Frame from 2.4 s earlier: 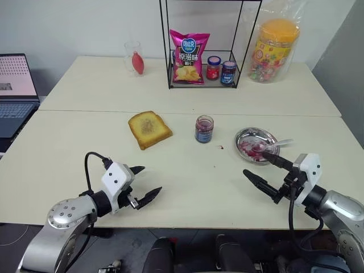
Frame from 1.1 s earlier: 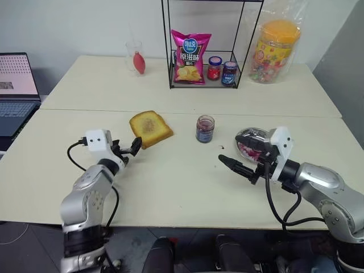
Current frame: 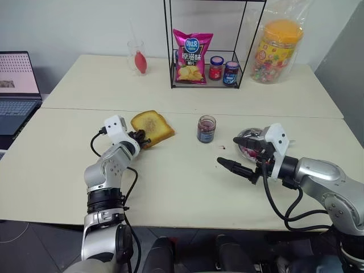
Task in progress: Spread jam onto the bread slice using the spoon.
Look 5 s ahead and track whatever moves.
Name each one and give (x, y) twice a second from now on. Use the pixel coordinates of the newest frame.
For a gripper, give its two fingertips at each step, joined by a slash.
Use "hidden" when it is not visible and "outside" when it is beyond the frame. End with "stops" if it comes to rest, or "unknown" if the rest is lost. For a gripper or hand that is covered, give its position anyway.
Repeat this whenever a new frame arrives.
toasted bread slice: (152, 129) (163, 142) (177, 158) (191, 173) stops
metal spoon: (271, 145) (271, 145) (271, 145) (271, 145) (273, 146) (275, 147) (273, 146) (272, 145) (272, 145) (271, 143) (269, 122)
left gripper: (138, 138)/(143, 131) (150, 148)/(153, 142) (164, 161)/(167, 155) (178, 173)/(181, 169) (161, 163)/(171, 167) (142, 146)/(160, 162) (192, 138)/(201, 169) (205, 143)/(212, 175) (207, 145)/(213, 177) (205, 147)/(211, 178) (185, 133)/(197, 158)
right gripper: (217, 159)/(233, 139) (222, 166)/(236, 146) (227, 175)/(241, 153) (233, 184)/(245, 160) (235, 173)/(249, 151) (236, 160)/(256, 139) (287, 132)/(310, 136) (288, 130)/(301, 142) (283, 127)/(288, 141) (286, 128)/(287, 137) (286, 100)/(286, 110)

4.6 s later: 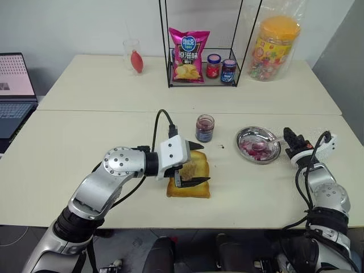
metal spoon: (271, 142) (268, 117) (214, 98) (208, 112) (206, 120) (207, 120) (208, 115) (210, 111) (211, 111) (211, 111) (213, 105)
left gripper: (204, 147)/(211, 178) (180, 129)/(194, 153) (167, 126)/(185, 144) (166, 130)/(184, 147) (167, 132)/(185, 149) (168, 133)/(186, 149) (169, 133)/(187, 149) (169, 133)/(187, 150) (168, 131)/(187, 148) stops
right gripper: (286, 128)/(287, 136) (286, 93)/(286, 104) (214, 73)/(217, 80) (204, 91)/(207, 97) (201, 101)/(204, 107) (206, 104)/(209, 110) (211, 96)/(214, 104) (214, 93)/(217, 101) (220, 89)/(222, 98) (222, 89)/(224, 98) (226, 82)/(227, 92)

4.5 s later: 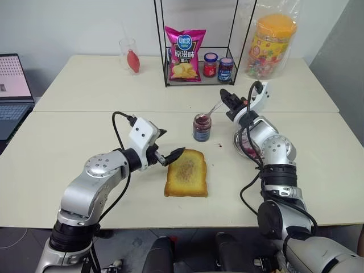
metal spoon: (211, 111) (213, 105) (215, 99) (180, 143) (184, 152) (185, 146) (169, 168) (175, 168) (189, 156) (182, 166) (190, 158)
left gripper: (167, 131)/(185, 147) (166, 130)/(185, 146) (166, 129)/(184, 146) (145, 175)/(158, 199) (149, 173)/(162, 198) (151, 171)/(163, 196) (145, 173)/(158, 198) (146, 169)/(159, 194) (151, 169)/(163, 195) (152, 168)/(164, 194) (155, 168)/(167, 194)
right gripper: (222, 89)/(224, 98) (226, 82)/(227, 92) (229, 76)/(231, 85) (179, 112)/(184, 119) (176, 132)/(180, 136) (177, 125)/(181, 130) (164, 142)/(168, 148) (170, 144)/(174, 150) (188, 132)/(192, 138) (178, 141)/(183, 147) (189, 134)/(193, 140)

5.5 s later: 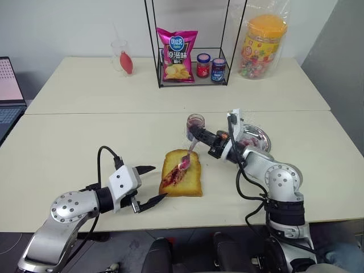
metal spoon: (189, 154) (181, 161) (190, 158) (200, 147) (225, 135) (266, 130) (268, 137) (277, 137) (271, 139) (270, 140) (268, 140)
left gripper: (156, 167)/(168, 193) (156, 167)/(167, 192) (155, 166)/(167, 191) (157, 159)/(169, 185) (178, 144)/(190, 172) (218, 131)/(230, 160) (229, 138)/(239, 167) (229, 136)/(239, 165) (227, 136)/(237, 165) (182, 135)/(193, 161) (136, 133)/(150, 157)
right gripper: (189, 129)/(193, 135) (181, 136)/(185, 142) (192, 133)/(195, 139) (204, 122)/(207, 129) (233, 110)/(236, 118) (280, 111)/(280, 120) (283, 121)/(283, 130) (285, 117)/(290, 134) (280, 114)/(288, 131) (277, 127)/(291, 127) (275, 139)/(295, 123)

